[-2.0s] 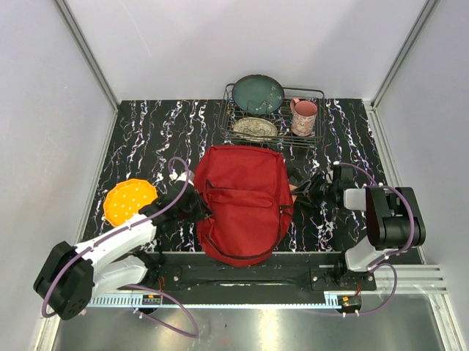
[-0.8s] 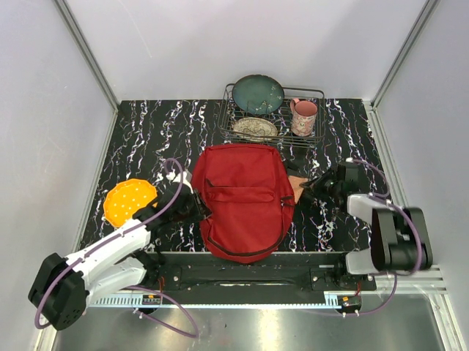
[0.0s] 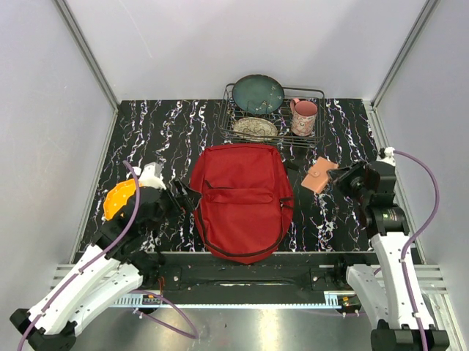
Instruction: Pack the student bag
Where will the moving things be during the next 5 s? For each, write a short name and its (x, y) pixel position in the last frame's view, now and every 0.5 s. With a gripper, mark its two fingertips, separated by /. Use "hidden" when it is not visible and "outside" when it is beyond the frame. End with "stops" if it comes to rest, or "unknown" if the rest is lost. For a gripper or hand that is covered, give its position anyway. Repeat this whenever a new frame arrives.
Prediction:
pink wallet: (320, 175) (296, 174) (274, 182) (264, 187) (263, 191) (251, 193) (230, 184) (229, 182) (231, 178) (232, 179) (263, 179)
left gripper: (202, 195)/(194, 208) (224, 184)/(212, 198) (247, 179)/(230, 191) (260, 180)/(247, 188) (260, 179)/(255, 182) (247, 180)/(245, 182) (222, 174)/(219, 176) (220, 172)/(218, 175) (223, 169)/(221, 171) (223, 171)/(221, 173) (230, 170)/(223, 182)
right gripper: (328, 171)/(329, 174) (304, 167)/(306, 170) (281, 173)/(282, 175) (271, 177)/(272, 179) (267, 180)/(269, 182) (265, 176)/(273, 182) (258, 185)/(268, 194) (243, 186)/(252, 196) (232, 183)/(244, 195) (229, 187)/(234, 191) (257, 187)/(259, 189)

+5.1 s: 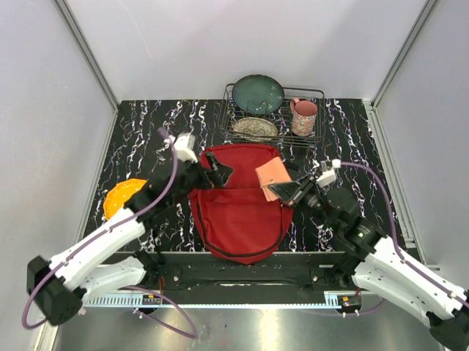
pink wallet: (274, 178) (308, 197) (303, 199) (296, 200) (294, 200) (292, 200) (283, 200) (254, 196) (241, 190) (244, 196) (239, 189)
left gripper: (233, 170)/(224, 184) (255, 159)/(242, 184) (254, 177)/(239, 201) (254, 186)/(238, 208) (244, 191)/(237, 201) (239, 190)/(235, 195) (234, 187)/(231, 191) (233, 181)/(230, 184) (232, 181)/(229, 184) stops
right gripper: (267, 186)/(269, 189) (299, 202)/(300, 205) (294, 205)/(296, 207) (289, 205)/(290, 208) (287, 205)/(288, 208) (284, 206)/(286, 208) (277, 206)/(279, 208) (250, 201)/(251, 204) (239, 194)/(240, 196) (241, 199)/(242, 201) (234, 189)/(236, 191)

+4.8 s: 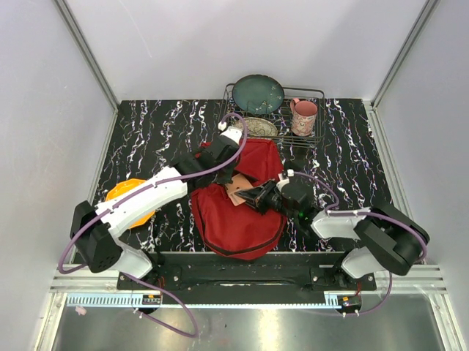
left gripper: (229, 181)/(226, 184) (229, 181)/(226, 184) (228, 182)/(225, 186) (229, 182)/(226, 189) (221, 178)/(217, 191) (210, 195)/(206, 208) (209, 198)/(204, 211) (209, 200)/(202, 213) (208, 204)/(200, 215) (213, 208)/(201, 217) (208, 210)/(197, 219)
right gripper: (234, 192)/(236, 195) (233, 182)/(235, 185) (232, 174)/(235, 178) (234, 173)/(242, 183) (243, 190)/(252, 197) (231, 178)/(241, 184) (237, 181)/(248, 189) (242, 183)/(254, 192) (236, 180)/(248, 188) (214, 189)/(224, 196) (204, 193)/(213, 202)

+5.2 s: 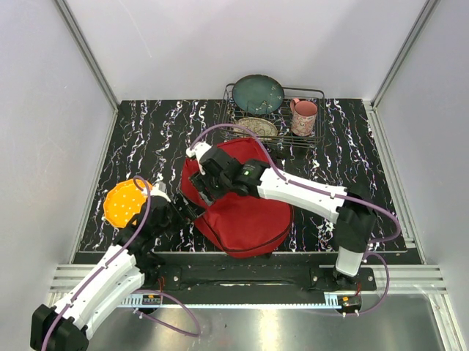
left gripper: (205, 211)/(195, 219) (204, 210)/(193, 219) (204, 209)/(193, 218) (205, 205)/(195, 214) (207, 197)/(200, 204) (203, 196)/(201, 199) (199, 196)/(197, 199) (205, 189)/(193, 199) (211, 189)/(199, 197) (212, 191)/(208, 194) (206, 191)/(203, 193)
right gripper: (200, 195)/(209, 205) (198, 196)/(208, 206) (204, 196)/(209, 200) (208, 197)/(212, 201) (213, 198)/(216, 201) (217, 197)/(220, 200) (230, 190)/(233, 193) (237, 189)/(240, 191) (239, 190)/(242, 193) (242, 193)/(245, 195) (246, 187)/(249, 188)

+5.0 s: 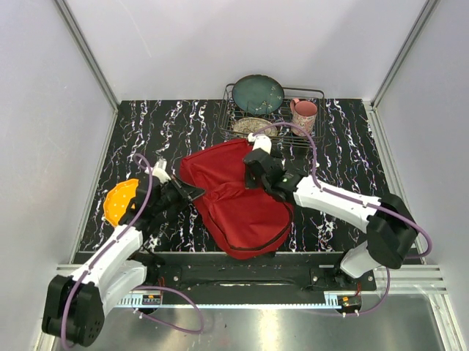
red backpack: (237, 197) (234, 197) (235, 198) (236, 198) (236, 198) (235, 199) (229, 203) (225, 206) (241, 207) stops
left gripper: (205, 191)/(202, 193) (202, 195)/(190, 203) (218, 197)/(206, 206) (230, 198)/(219, 207) (224, 196)/(217, 205) (219, 198)/(214, 203) (210, 199)/(207, 203) (205, 200)/(202, 204) (222, 189)/(217, 195) (227, 183)/(216, 197) (246, 189)/(232, 200)
right gripper: (246, 186)/(249, 188) (253, 184)/(256, 186) (253, 184)/(256, 186) (252, 184)/(255, 186) (251, 183)/(254, 185) (249, 181)/(252, 184) (246, 178)/(249, 182) (253, 179)/(256, 184) (272, 174)/(278, 185) (272, 183)/(277, 192) (271, 182)/(276, 192)

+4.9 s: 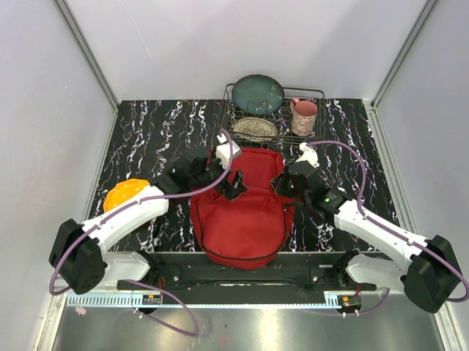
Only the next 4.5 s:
left gripper: (246, 189)/(232, 200) (246, 190)/(234, 202) (245, 193)/(233, 205) (245, 193)/(231, 206) (241, 192)/(227, 206) (236, 195)/(221, 211) (232, 197)/(219, 208) (225, 194)/(214, 203) (218, 198)/(205, 208) (219, 209)/(205, 218)
right gripper: (270, 182)/(276, 192) (271, 182)/(277, 192) (273, 187)/(277, 193) (277, 187)/(280, 191) (284, 178)/(287, 186) (272, 183)/(282, 190) (257, 188)/(271, 192) (261, 186)/(272, 189) (269, 189)/(279, 192) (273, 205)/(284, 208)

